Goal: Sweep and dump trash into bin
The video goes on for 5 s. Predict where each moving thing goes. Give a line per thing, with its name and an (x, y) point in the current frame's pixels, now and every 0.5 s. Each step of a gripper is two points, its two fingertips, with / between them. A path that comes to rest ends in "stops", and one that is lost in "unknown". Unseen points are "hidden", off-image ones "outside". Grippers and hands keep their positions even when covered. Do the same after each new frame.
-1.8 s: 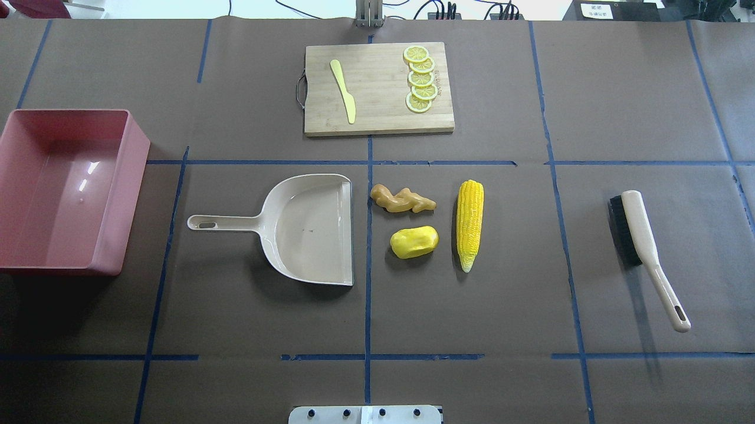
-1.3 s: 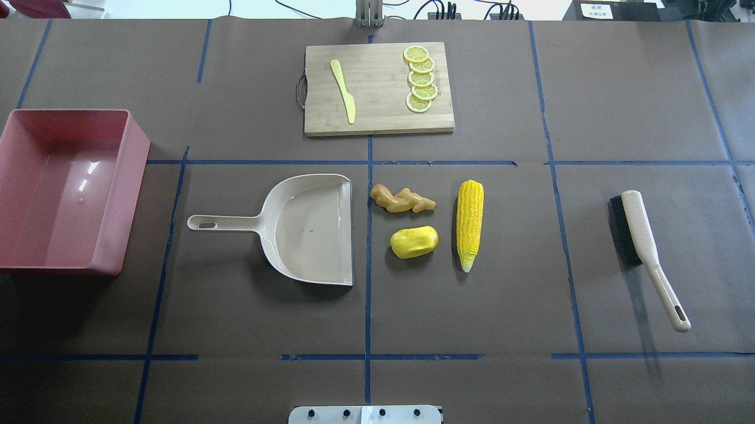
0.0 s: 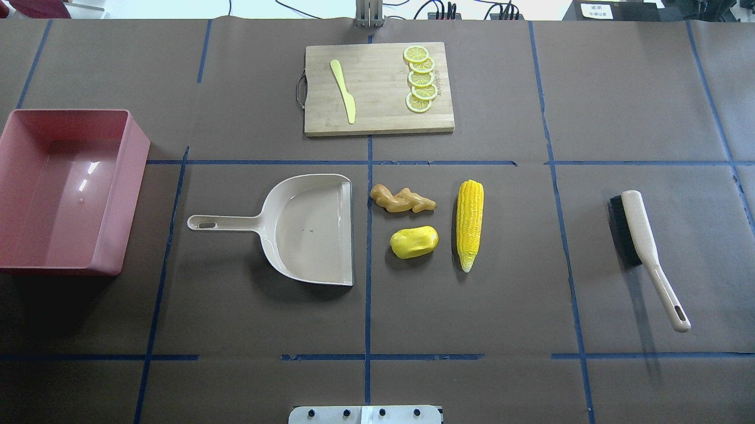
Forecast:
beige brush with black bristles: (642, 247) (642, 247) (642, 247) (642, 247) (642, 247) (646, 247) (650, 246) (653, 236) (654, 228) (648, 223) (642, 219)
robot's left gripper: outside outside outside outside outside outside outside outside outside/(10, 165) (82, 137)/(104, 174) (163, 176)/(171, 220)
robot's right gripper: outside (743, 171)/outside (681, 221)/(726, 227) (638, 264)/(684, 267) (628, 287)/(673, 289) (630, 291)/(670, 292) (645, 292)/(657, 293) (647, 283)/(659, 283) (645, 274)/(658, 275) (643, 273)/(656, 274) (639, 269)/(652, 271)

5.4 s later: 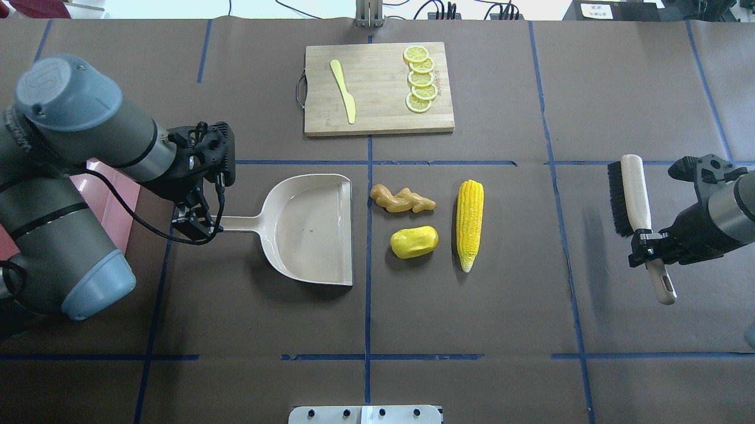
beige brush with black bristles: (637, 216) (634, 216) (631, 216) (630, 216) (623, 219) (597, 222) (559, 224) (538, 230) (533, 238) (516, 241) (490, 241)
robot's left gripper: (218, 186)/(217, 232) (230, 187)/(226, 230) (233, 194)/(229, 236) (235, 212)/(232, 252) (236, 225)/(234, 249) (234, 225)/(233, 240) stops
robot's right gripper: (628, 264)/(642, 265) (624, 265)/(637, 266) (622, 264)/(635, 265) (622, 263)/(635, 265) (619, 267)/(633, 268) (593, 266)/(606, 267) (557, 270)/(572, 270) (534, 277)/(549, 276) (532, 282)/(547, 281) (517, 285)/(532, 284) (498, 288)/(512, 287)

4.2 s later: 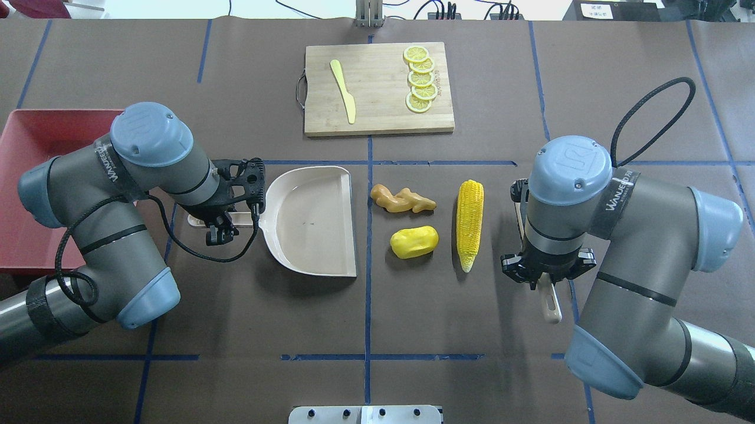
beige dustpan: (300, 221) (301, 222) (302, 222) (303, 222) (304, 221) (306, 219) (306, 219) (306, 220) (308, 221) (313, 225) (317, 230)
beige brush with black bristles: (532, 241) (507, 241) (481, 241) (452, 241) (418, 240) (384, 239) (363, 237) (350, 235) (344, 231) (346, 220) (349, 207)
ginger root: (401, 200) (401, 200) (401, 200) (390, 199) (367, 197) (345, 194) (311, 198) (296, 202) (295, 206) (303, 211) (309, 214)
yellow potato: (414, 241) (414, 241) (414, 241) (400, 242) (372, 244) (344, 246) (324, 247) (314, 248) (311, 248) (319, 254) (325, 258)
yellow corn cob: (470, 224) (461, 223) (452, 223) (447, 223) hidden hidden hidden hidden hidden hidden hidden
robot's left gripper: (236, 222)/(236, 237) (239, 222)/(238, 237) (239, 224)/(238, 238) (239, 223)/(238, 238) (240, 223)/(240, 237) (241, 220)/(241, 235) (242, 220)/(241, 234) (242, 219)/(241, 234) (244, 222)/(243, 237) (247, 225)/(246, 240) (257, 229)/(256, 243)
robot's right gripper: (531, 285)/(545, 284) (509, 285)/(523, 284) (486, 287)/(500, 285) (450, 290)/(463, 289) (414, 289)/(427, 288) (387, 284)/(400, 283) (367, 284)/(380, 283) (348, 285)/(361, 283) (343, 279)/(356, 277) (344, 267)/(358, 266) (344, 256)/(358, 255)

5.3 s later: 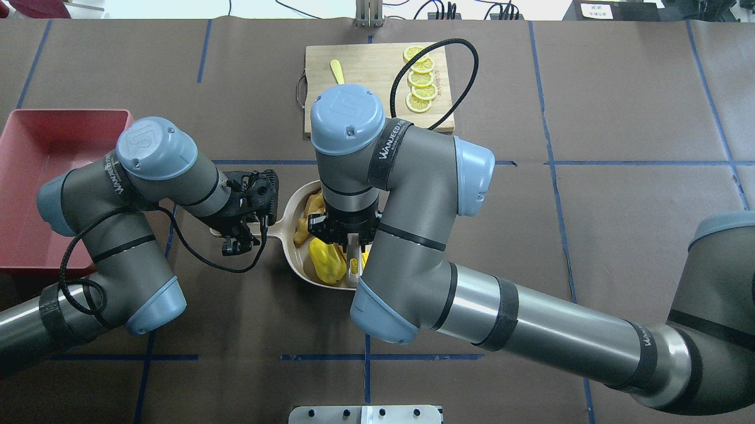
beige dustpan: (320, 233) (323, 233) (325, 232) (310, 188) (256, 149) (154, 119) (68, 125) (12, 142) (0, 149) stops
beige brush with black bristles: (349, 199) (427, 177) (504, 157) (583, 175) (643, 176) (675, 193) (682, 210) (681, 222) stops
ginger root: (311, 216) (317, 214) (322, 212) (303, 172) (249, 134) (151, 101) (67, 104) (17, 115) hidden hidden hidden
yellow potato: (328, 260) (331, 260) (333, 259) (316, 217) (258, 181) (151, 154) (64, 163) (13, 178) hidden hidden hidden
yellow corn cob: (353, 240) (355, 241) (357, 241) (342, 197) (289, 156) (187, 123) (100, 130) (35, 151) (0, 163) (0, 163) hidden
robot's left gripper: (259, 232)/(257, 246) (265, 238)/(263, 253) (264, 234)/(262, 248) (244, 200)/(243, 215) (189, 172)/(188, 187) (82, 145)/(80, 161) outside outside outside outside outside
robot's right gripper: (345, 250)/(359, 249) (383, 224)/(399, 225) (491, 214)/(507, 215) (578, 232)/(594, 232) (649, 231)/(665, 229) (675, 243)/(691, 241) (682, 268)/(696, 267) (677, 272)/(691, 272) stops

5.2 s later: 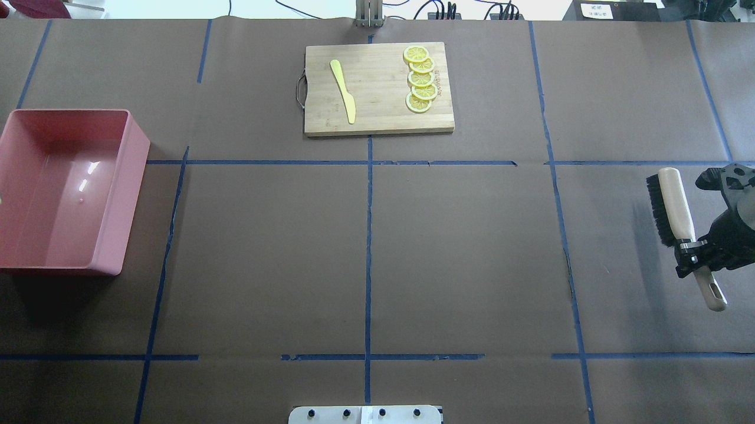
beige dustpan: hidden hidden hidden hidden hidden hidden hidden hidden hidden (31, 115) (100, 144)
beige brush with black bristles: (679, 225) (675, 235) (670, 245) (667, 251) (666, 253) (655, 256) stops
ginger root: hidden hidden (78, 218) (78, 222) (81, 232) (83, 238) (83, 238) (83, 238) (83, 238) (83, 238) hidden
yellow potato: hidden hidden hidden hidden (53, 191) (58, 174) (58, 170) (59, 168) hidden hidden hidden
robot's left gripper: outside outside outside outside outside outside outside outside outside outside (35, 157)/(34, 177)
robot's right gripper: (676, 275)/(690, 275) (676, 282)/(690, 282) (670, 294)/(684, 294) (667, 301)/(681, 301) (667, 302)/(680, 302) (658, 302)/(688, 302) (650, 297)/(698, 298) (652, 281)/(700, 282) (671, 245)/(721, 250) (699, 218)/(750, 226) (734, 201)/outside

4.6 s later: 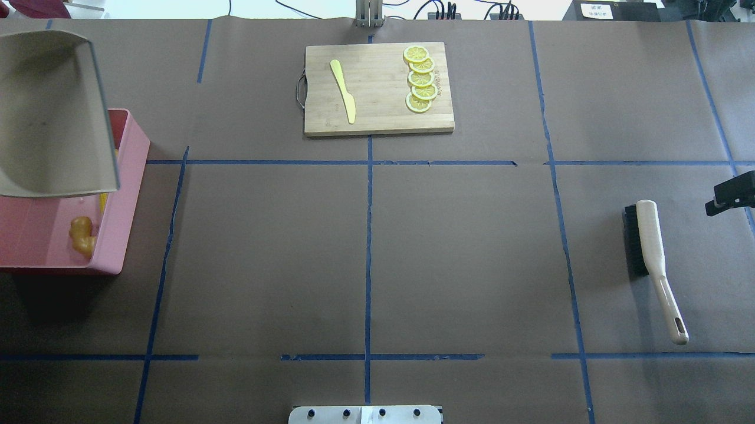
beige dustpan: (31, 115) (117, 151) (203, 186) (275, 217) (293, 227) (298, 233) stops
robot's left gripper: outside (65, 166)/(64, 185) (166, 198)/(163, 214) (209, 205)/(205, 220) (229, 219)/(226, 234) (238, 225)/(235, 240) (249, 212)/(244, 242) (236, 184)/(231, 228) (177, 158)/(186, 202) (46, 111)/(82, 145) outside/(12, 137)
robot's right gripper: (705, 214)/outside (743, 199)/outside outside outside outside outside outside outside outside outside outside

